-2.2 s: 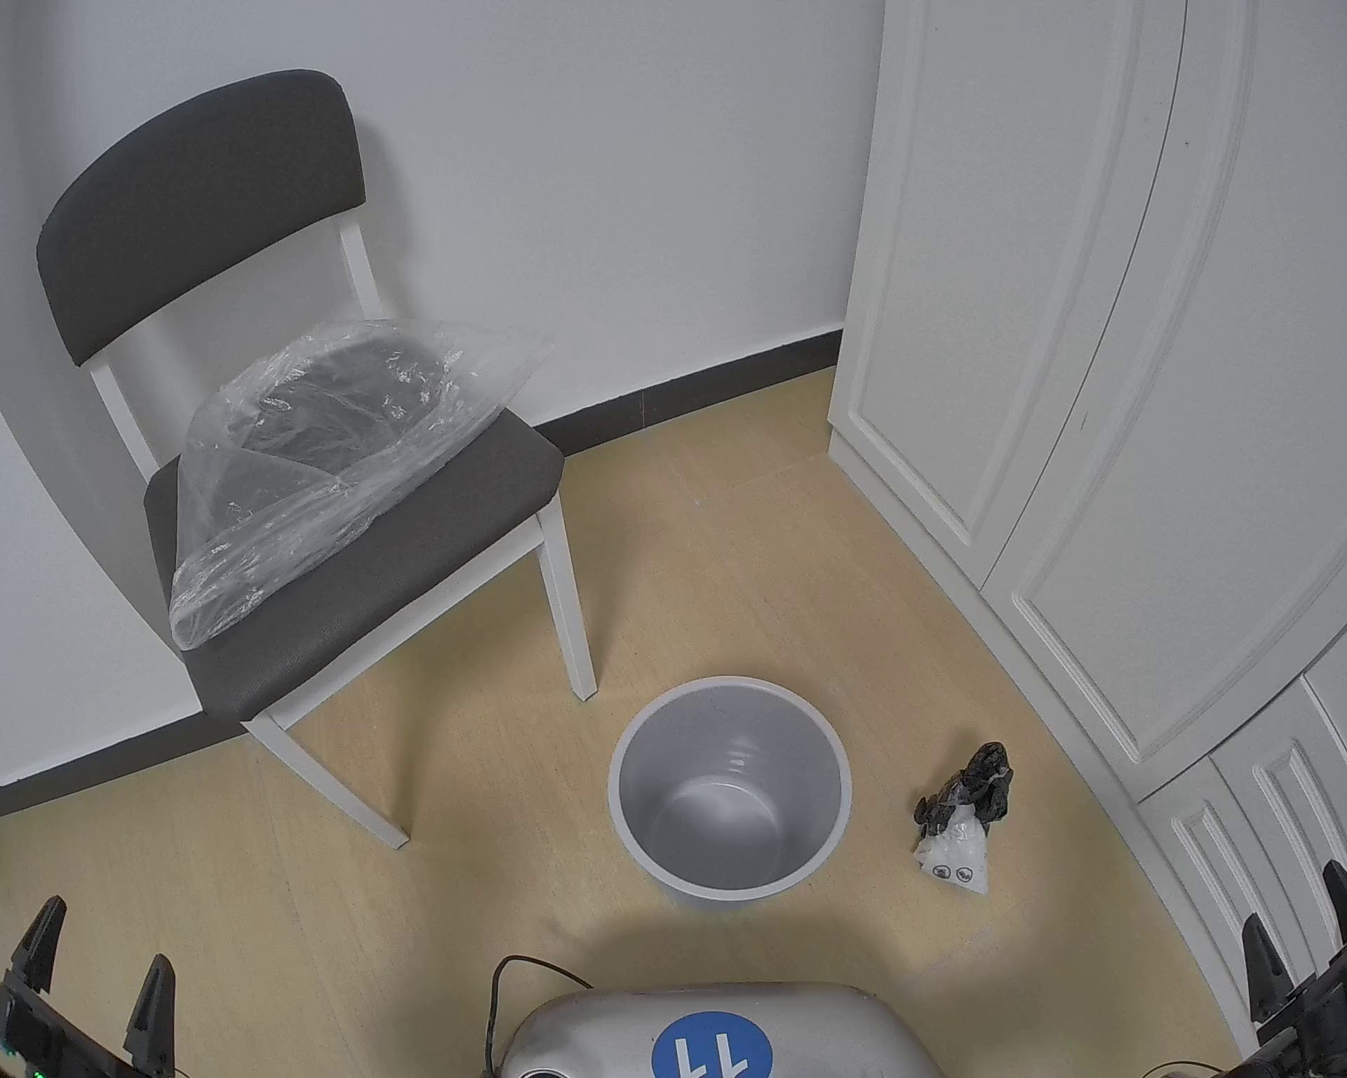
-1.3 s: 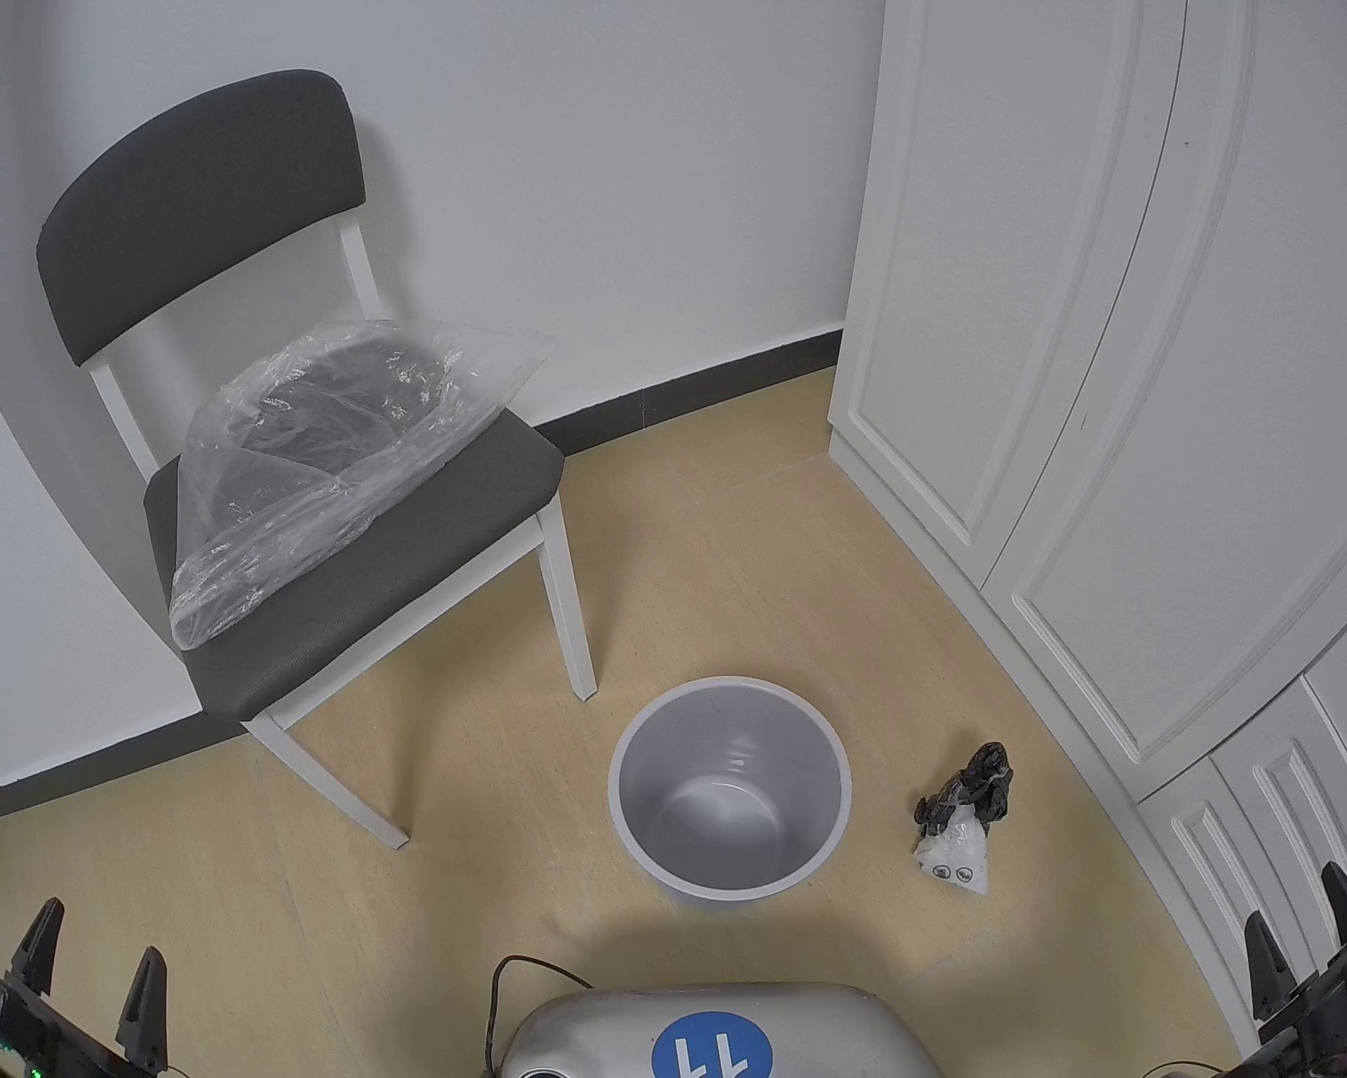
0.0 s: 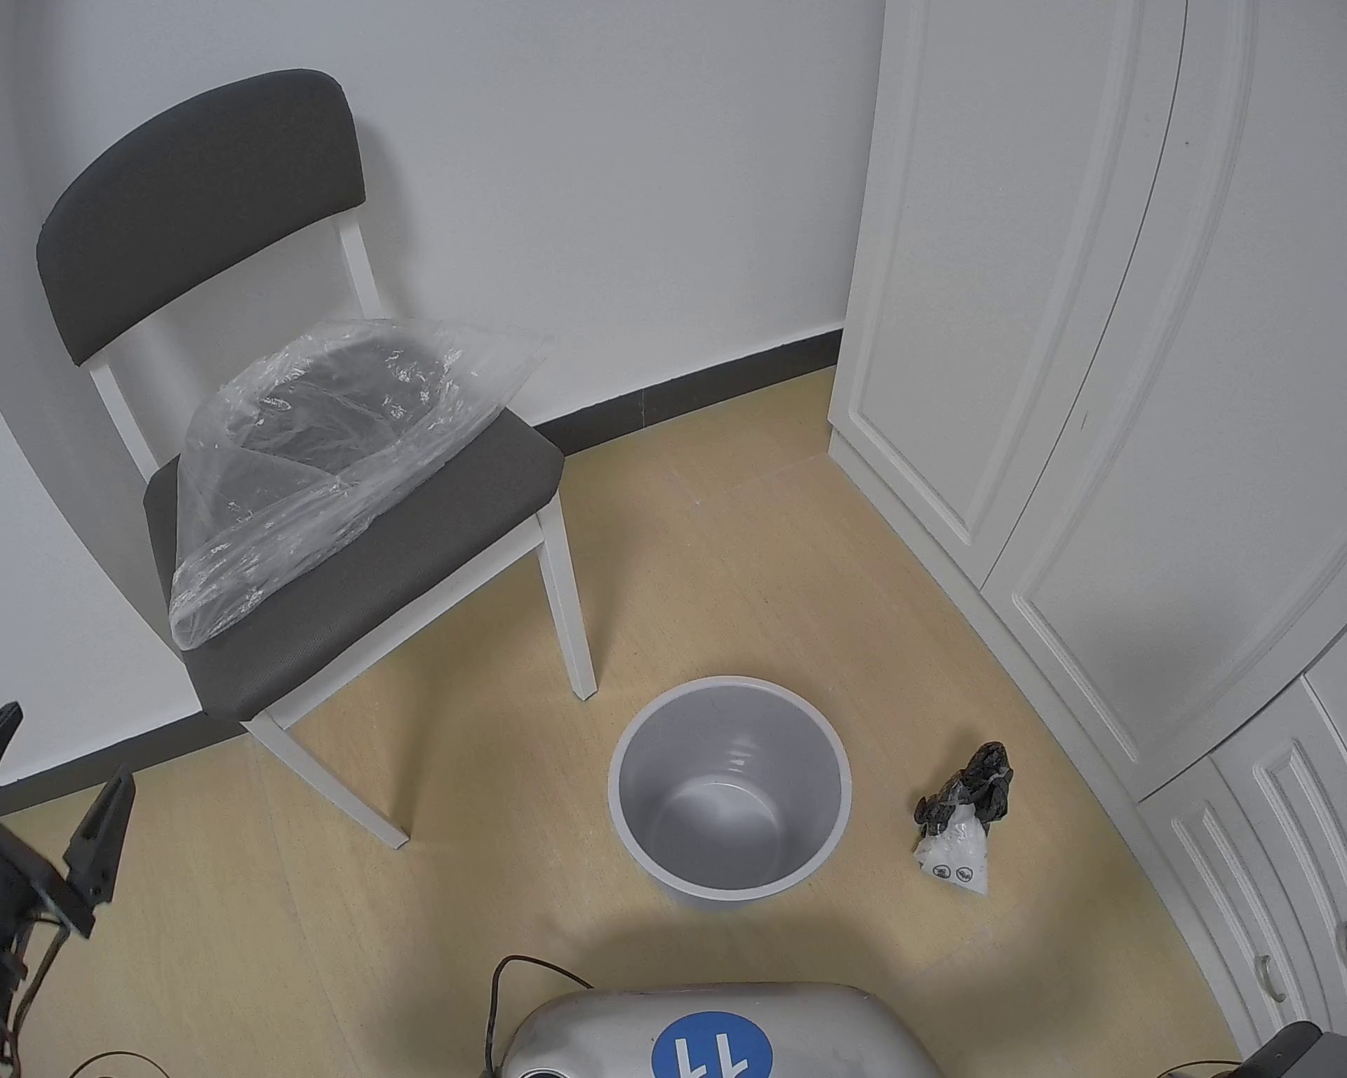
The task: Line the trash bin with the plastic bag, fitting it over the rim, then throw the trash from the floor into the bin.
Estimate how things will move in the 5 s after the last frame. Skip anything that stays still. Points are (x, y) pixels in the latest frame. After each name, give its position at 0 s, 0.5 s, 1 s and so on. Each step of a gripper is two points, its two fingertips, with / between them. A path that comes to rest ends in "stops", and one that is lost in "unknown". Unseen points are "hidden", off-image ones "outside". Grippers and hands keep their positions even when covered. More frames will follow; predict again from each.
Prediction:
clear plastic bag: (326, 459) (326, 459) (326, 459) (326, 459) (326, 459) (327, 456) (328, 453) (342, 453) (376, 459) (434, 472) (482, 499)
robot's left gripper: (19, 711)/(123, 770) (82, 632)/(186, 673) (103, 614)/(200, 649) (96, 577)/(189, 597) (106, 607)/(199, 630) (120, 577)/(210, 598) (128, 563)/(217, 582) (205, 579)/(210, 579) (265, 519)/(271, 519) (316, 462)/(322, 460) (316, 459)/(323, 457)
robot's right gripper: outside (1215, 428)/(1289, 466) (1167, 446)/(1248, 479) (1177, 430)/(1256, 466) (1179, 426)/(1257, 463) (1180, 424)/(1259, 462) (1180, 425)/(1258, 462) (1146, 440)/(1225, 480) (1051, 513)/(1145, 538) (972, 604)/(1074, 612) (922, 625)/(1022, 632)

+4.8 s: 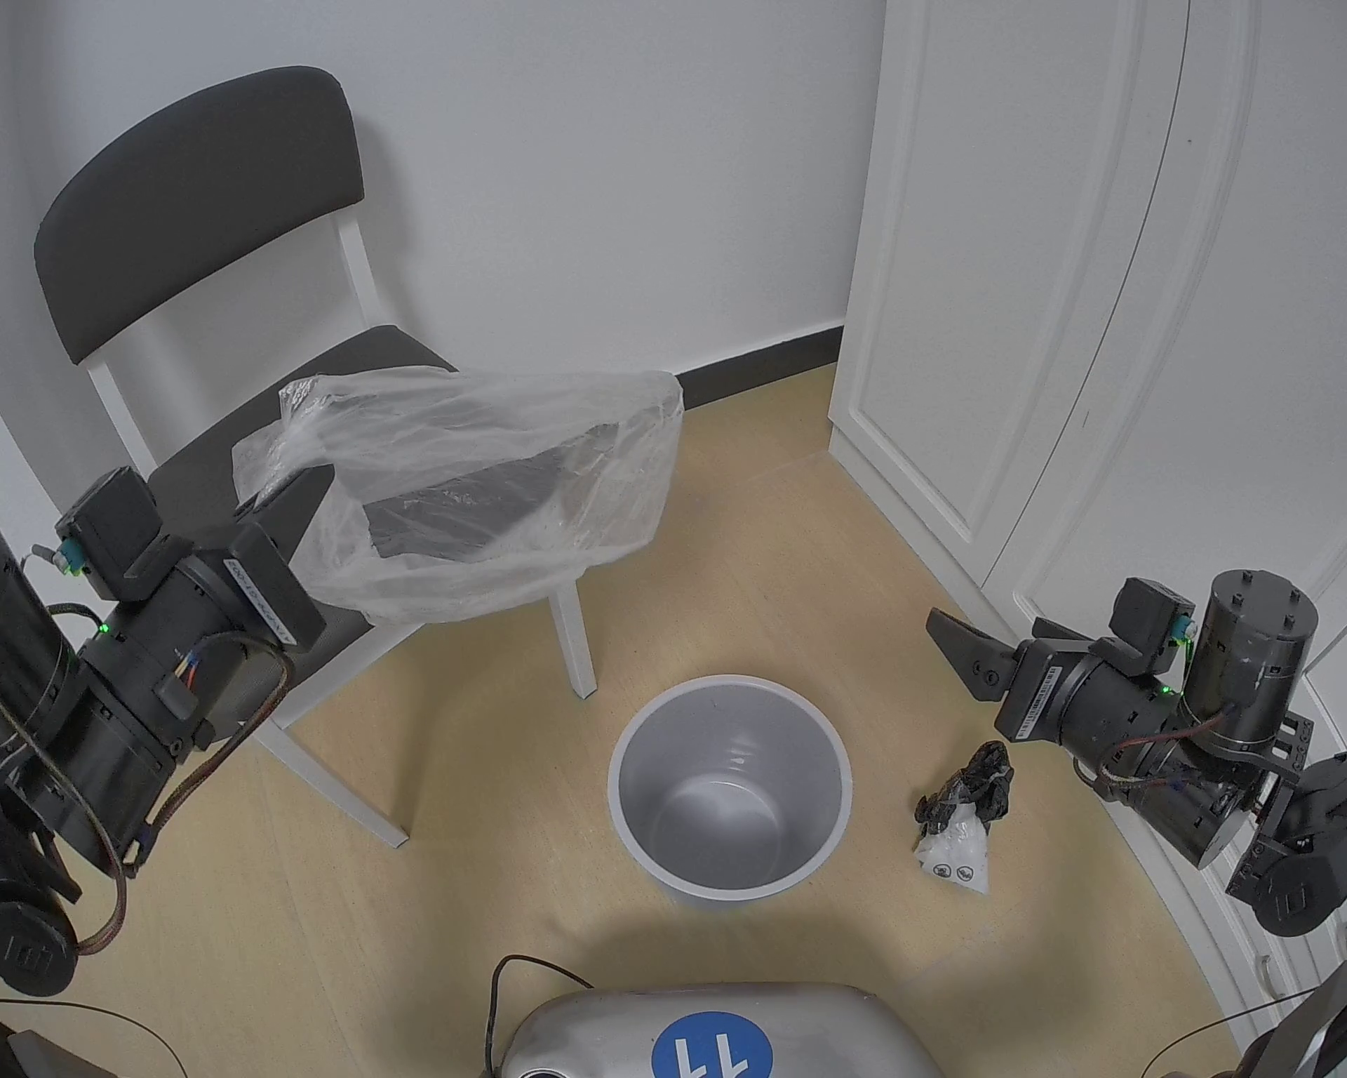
clear plastic bag: (471, 486) (497, 518) (485, 551) (493, 571) (504, 590) (498, 583) (496, 586) (504, 598) (511, 611) (505, 603) (536, 611)
robot's left gripper: (318, 466)/(325, 465) (308, 456)/(315, 455) (296, 470)/(303, 468) (314, 431)/(320, 429) (306, 407)/(311, 404) (275, 375)/(280, 372) (274, 382)/(278, 379) (266, 382)/(269, 380) (268, 389)/(271, 387) (255, 369)/(257, 366) (267, 385)/(269, 383)
robot's right gripper: (936, 616)/(1035, 624) (914, 636)/(1016, 641) (900, 656)/(1004, 656) (863, 703)/(972, 691) (799, 714)/(906, 708) (786, 727)/(890, 722) (788, 717)/(889, 711) (798, 700)/(898, 698) (808, 667)/(907, 669) (803, 684)/(902, 684) (850, 679)/(862, 679)

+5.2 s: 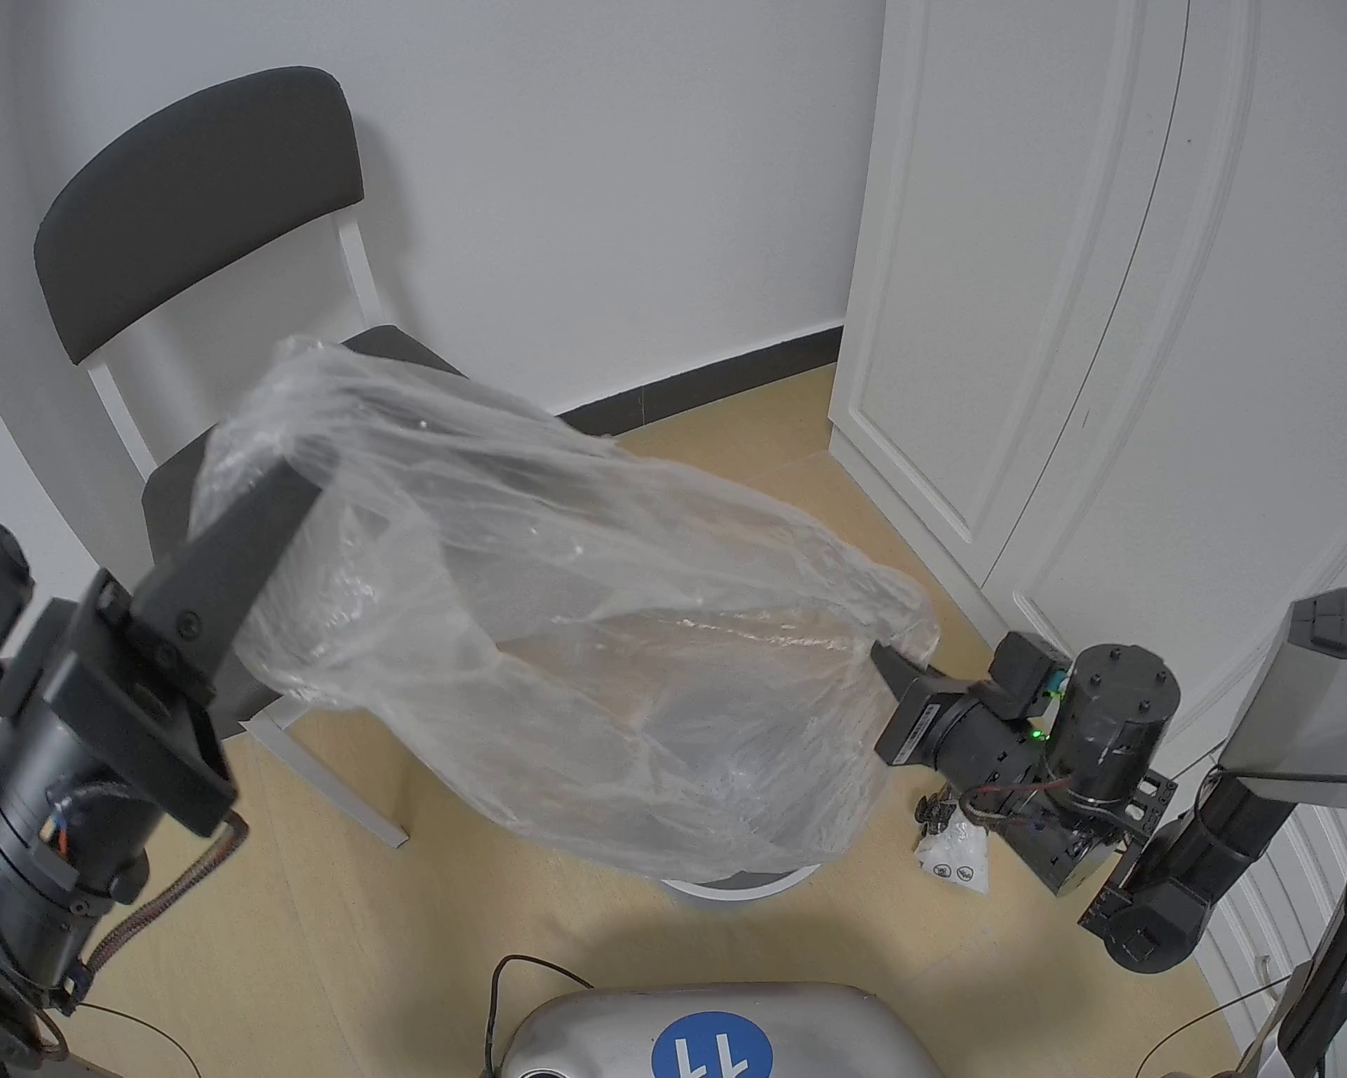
clear plastic bag: (558, 619) (636, 674) (714, 729) (723, 726) (768, 737) (763, 746) (758, 755) (751, 764) (739, 773) (743, 773) (745, 793)
robot's left gripper: (320, 454)/(324, 453) (413, 712)/(420, 715) (350, 742)/(357, 745) (345, 727)/(352, 730) (478, 701)/(485, 704) (615, 741)/(623, 743) (644, 709)/(651, 710) (623, 718)/(629, 719) (619, 729)/(626, 729) (633, 720)/(639, 720) (617, 732)/(622, 731)
robot's right gripper: (876, 648)/(881, 648) (980, 611)/(985, 612) (1069, 577)/(1073, 578) (1076, 589)/(1081, 590) (1011, 578)/(1015, 578) (922, 624)/(927, 623) (859, 637)/(864, 636) (849, 663)/(854, 662) (833, 689)/(838, 688) (841, 695)/(845, 696) (842, 709)/(846, 709)

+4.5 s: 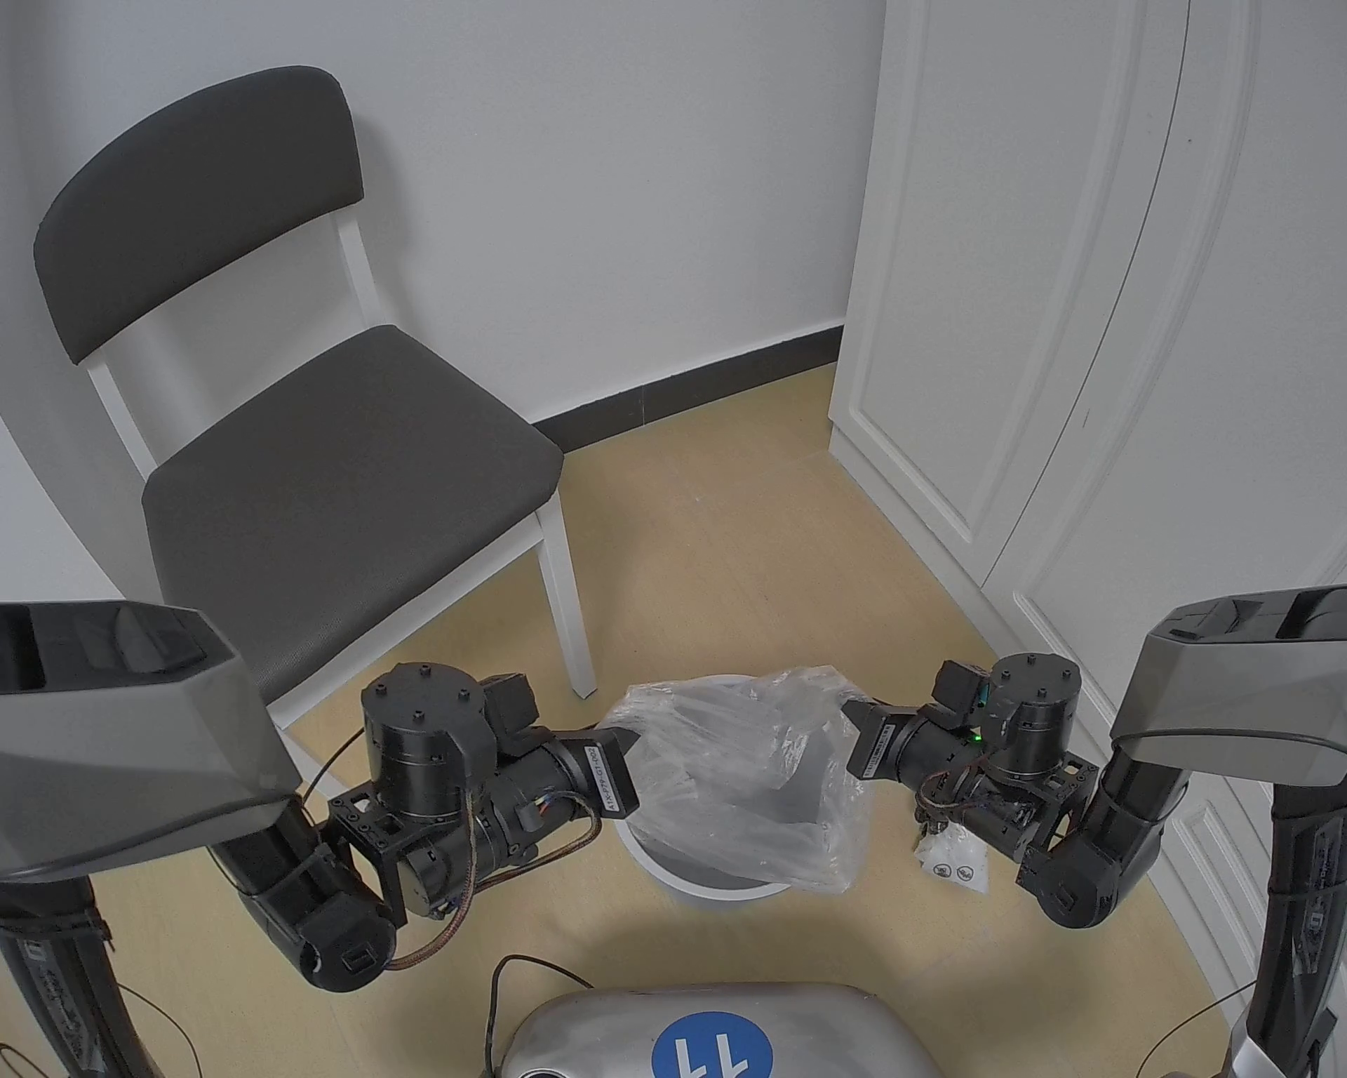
clear plastic bag: (743, 773) (745, 793) (747, 813) (749, 842) (749, 859) (745, 854) (736, 844) (725, 841) (726, 842) (737, 856) (740, 856)
robot's left gripper: (633, 720)/(639, 720) (617, 732)/(622, 731) (583, 778)/(589, 778) (546, 862)/(552, 864) (526, 902)/(531, 905) (538, 872)/(543, 875) (530, 851)/(536, 853) (492, 838)/(497, 840) (499, 840)/(504, 842) (528, 856)/(533, 859) (531, 843)/(536, 845)
robot's right gripper: (841, 695)/(845, 696) (842, 709)/(846, 709) (877, 720)/(881, 720) (928, 799)/(932, 797) (951, 827)/(955, 824) (931, 819)/(935, 817) (913, 808)/(917, 805) (926, 817)/(930, 815) (930, 819)/(935, 817) (942, 831)/(947, 828) (897, 881)/(968, 822)

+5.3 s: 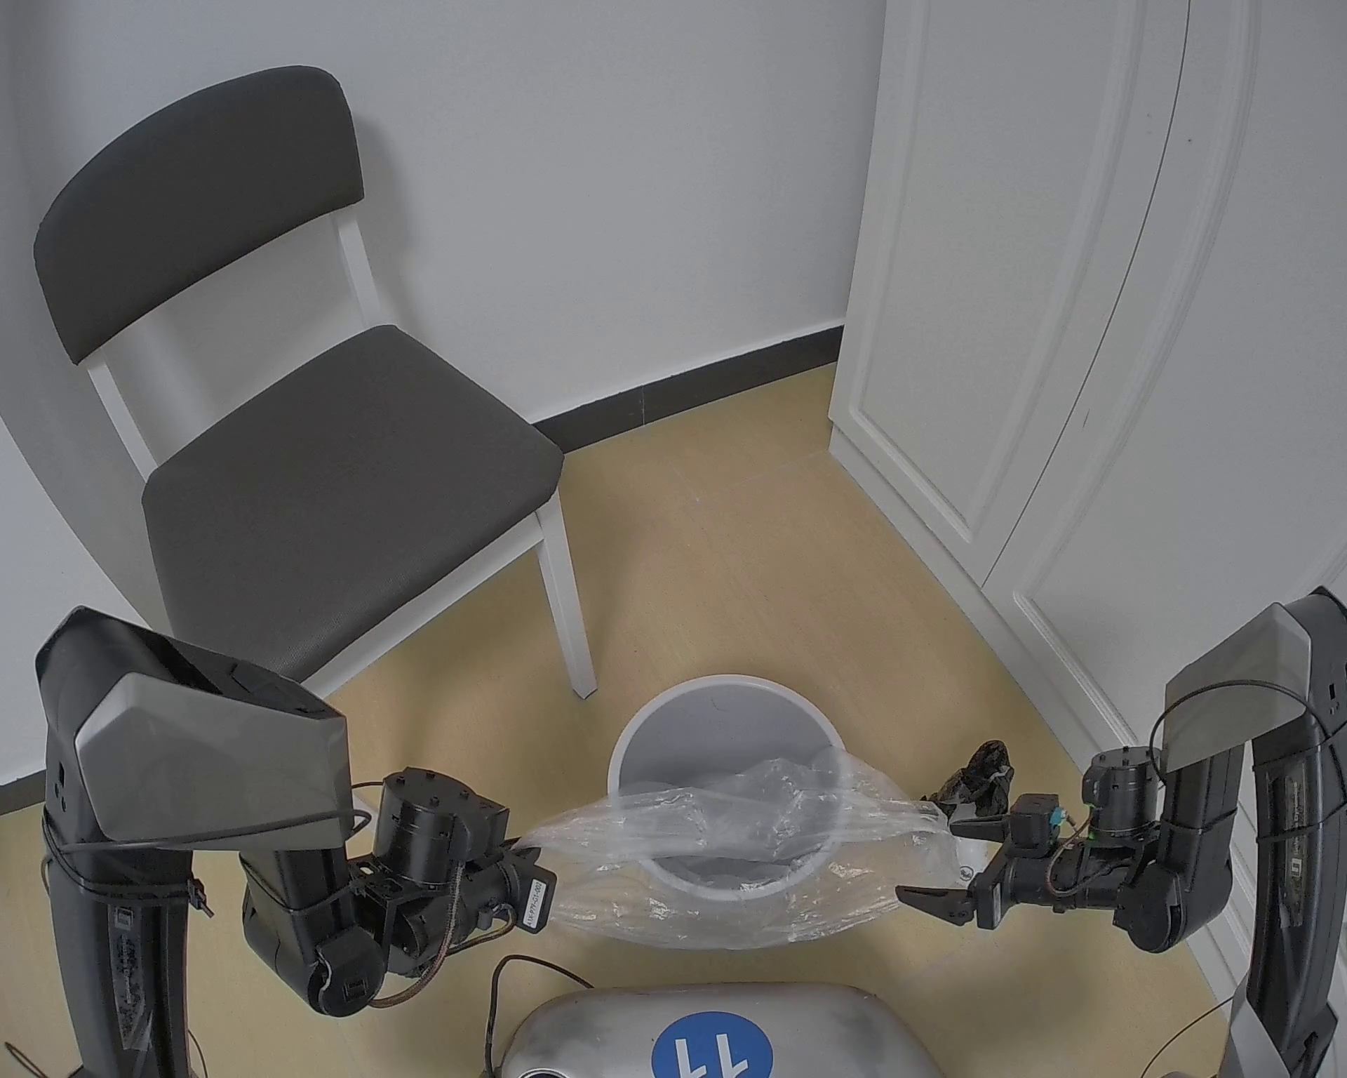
clear plastic bag: (743, 855) (742, 855) (741, 855) (742, 855) (743, 855) (743, 855) (743, 855) (730, 828) (726, 793) (726, 778) (728, 765)
robot's left gripper: (530, 845)/(535, 847) (530, 849)/(535, 851) (485, 830)/(581, 870) (486, 827)/(583, 866) (487, 828)/(584, 868) (489, 832)/(585, 871) (489, 834)/(584, 872) (478, 817)/(573, 852) (480, 800)/(576, 830) (484, 781)/(583, 806) (493, 771)/(593, 793)
robot's right gripper: (901, 894)/(952, 833) (905, 810)/(960, 781) (801, 766)/(885, 718) (750, 776)/(803, 685) (735, 822)/(766, 738) (739, 805)/(769, 728) (752, 799)/(766, 761) (797, 738)/(799, 734) (800, 659)/(803, 655) (805, 652)/(809, 649) (781, 605)/(785, 603)

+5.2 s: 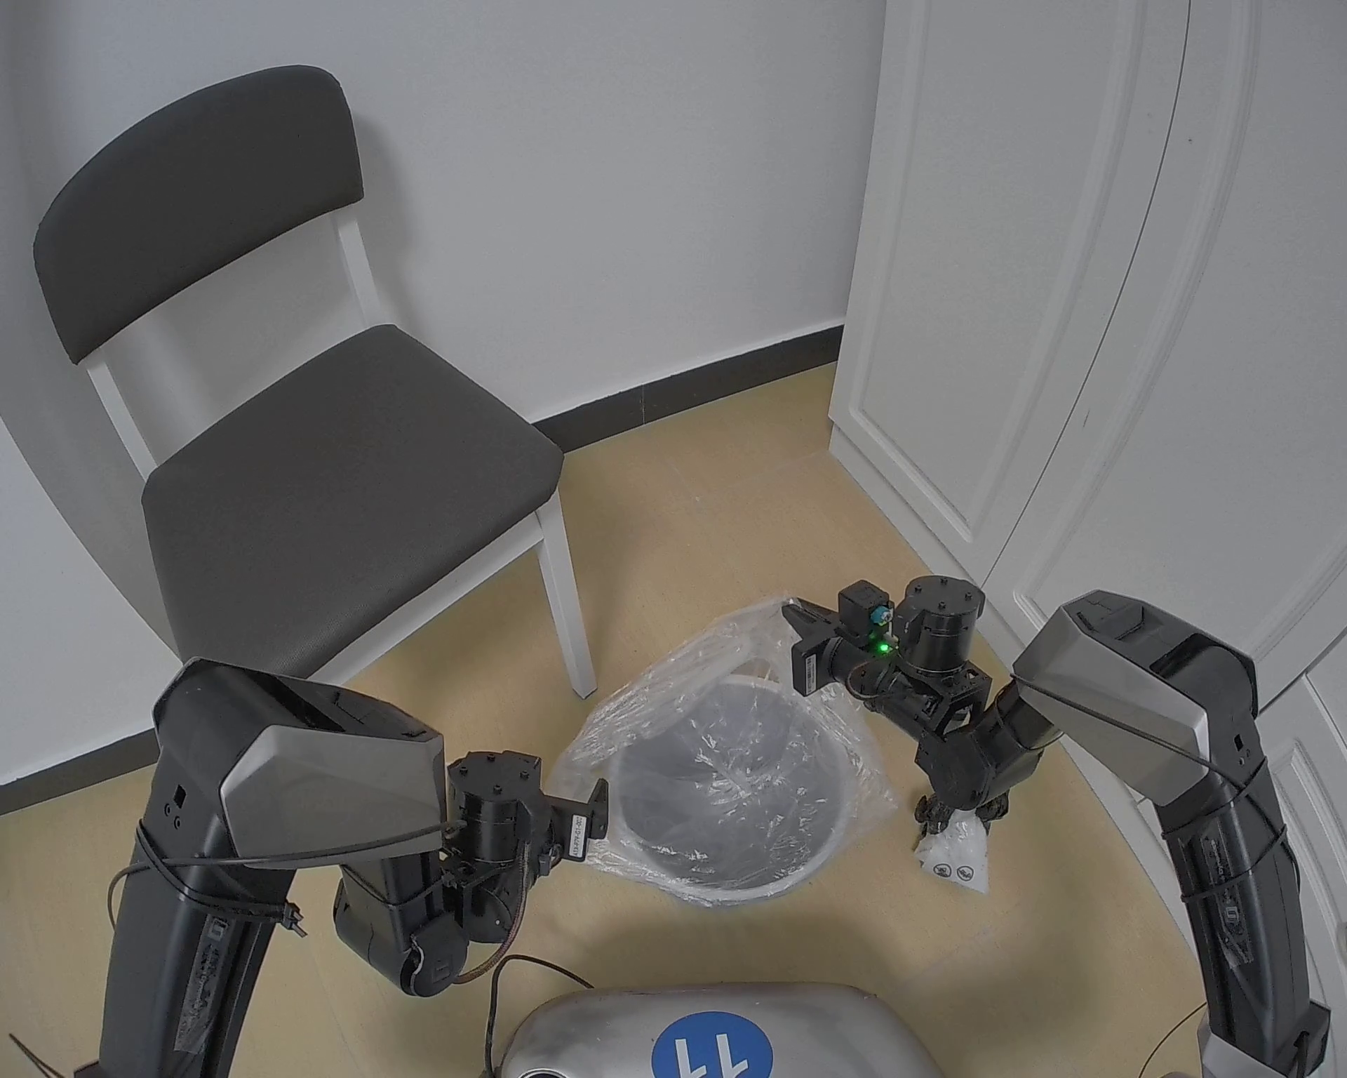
clear plastic bag: (728, 760) (728, 766) (728, 763) (729, 768) (732, 777) (732, 782) (731, 787) (730, 793) (730, 785) (729, 773) (728, 762)
robot's left gripper: (498, 763)/(598, 784) (499, 782)/(602, 810) (487, 756)/(596, 795) (491, 739)/(603, 778) (522, 760)/(631, 798) (523, 772)/(631, 810) (520, 771)/(628, 808) (520, 763)/(629, 798) (488, 740)/(594, 766) (479, 714)/(584, 731) (492, 696)/(595, 699)
robot's right gripper: (786, 607)/(790, 605) (795, 624)/(799, 622) (799, 618)/(803, 616) (764, 618)/(831, 580) (766, 652)/(845, 593) (715, 749)/(793, 675) (747, 822)/(810, 743) (756, 801)/(820, 719) (767, 725)/(842, 657) (794, 647)/(875, 591) (800, 623)/(881, 572)

